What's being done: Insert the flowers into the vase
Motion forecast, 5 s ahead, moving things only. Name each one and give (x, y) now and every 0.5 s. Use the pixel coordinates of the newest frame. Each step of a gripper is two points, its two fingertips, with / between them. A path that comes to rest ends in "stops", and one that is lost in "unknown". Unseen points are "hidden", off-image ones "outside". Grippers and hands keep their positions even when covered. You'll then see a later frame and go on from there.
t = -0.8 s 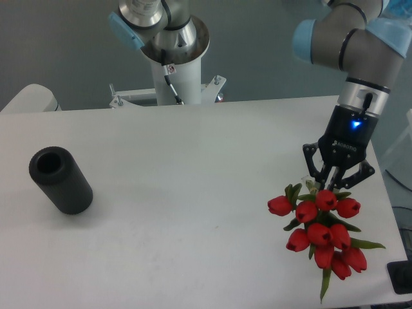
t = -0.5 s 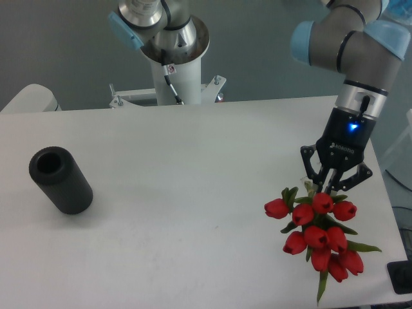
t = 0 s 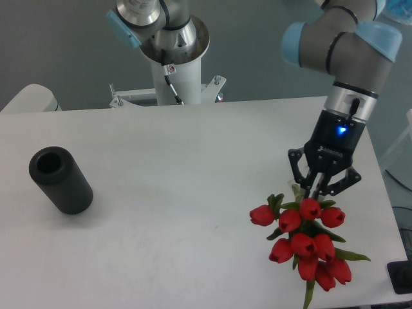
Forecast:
red tulip bouquet: (307, 240) (216, 238) (55, 153) (26, 136) (10, 138) (11, 150) (12, 158) (14, 158) (9, 155) (7, 150) (12, 145)
gripper: (308, 208)/(304, 207) (229, 209)/(225, 207) (94, 140)/(91, 137) (4, 116)/(2, 113) outside outside outside outside outside (11, 156)/(11, 156) (33, 158)/(33, 158)

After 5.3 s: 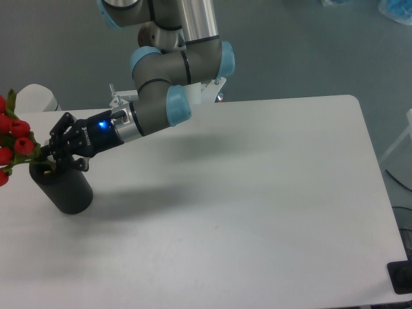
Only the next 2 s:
red tulip bouquet: (15, 145) (21, 150) (23, 153) stops
gripper: (37, 158)/(37, 158) (44, 171)/(34, 132) (73, 169)/(57, 131) (147, 174)/(122, 145) (309, 186)/(266, 171)

